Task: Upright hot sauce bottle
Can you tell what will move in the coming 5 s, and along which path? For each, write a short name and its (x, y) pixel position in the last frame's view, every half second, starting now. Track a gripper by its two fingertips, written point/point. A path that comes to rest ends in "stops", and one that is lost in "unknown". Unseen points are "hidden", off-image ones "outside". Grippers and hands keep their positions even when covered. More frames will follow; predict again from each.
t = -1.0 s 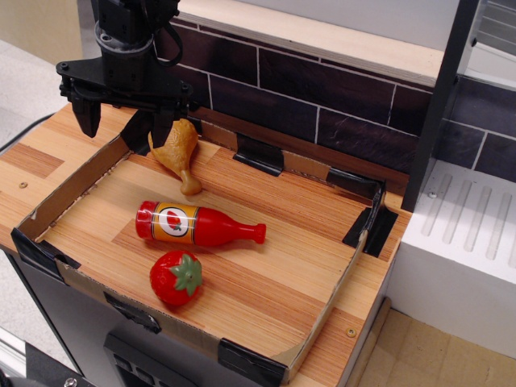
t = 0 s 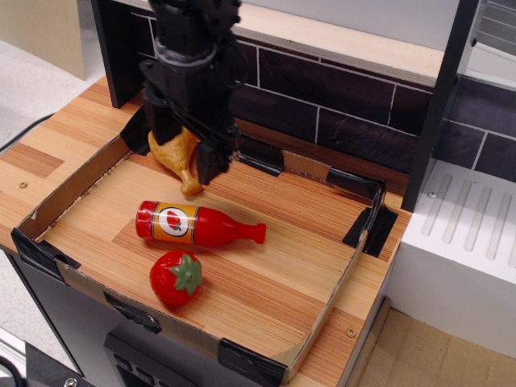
red hot sauce bottle: (198, 225) (198, 225) (198, 225) (197, 227) (196, 230) (189, 222) (196, 189) (247, 174) (293, 202) (291, 215) (268, 219)
black robot gripper: (161, 143)/(206, 182) (243, 176)/(243, 218) (261, 214)/(251, 256) (263, 226)/(256, 257) (265, 237)/(260, 258) (260, 218)/(256, 237) (271, 165)/(264, 185) (314, 132)/(307, 154) (347, 143)/(339, 168) (332, 151)/(325, 178) (307, 149)/(298, 181)

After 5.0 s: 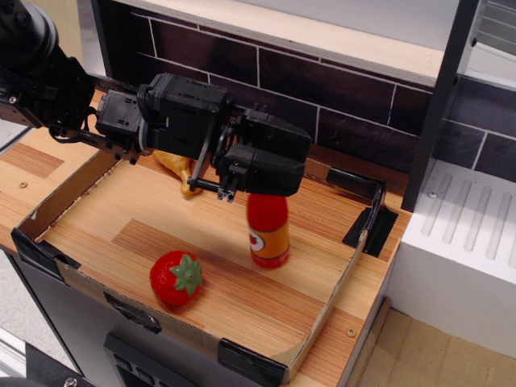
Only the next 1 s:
black robot gripper: (307, 149)/(298, 181) (279, 130)/(272, 168) (244, 82)/(239, 123)

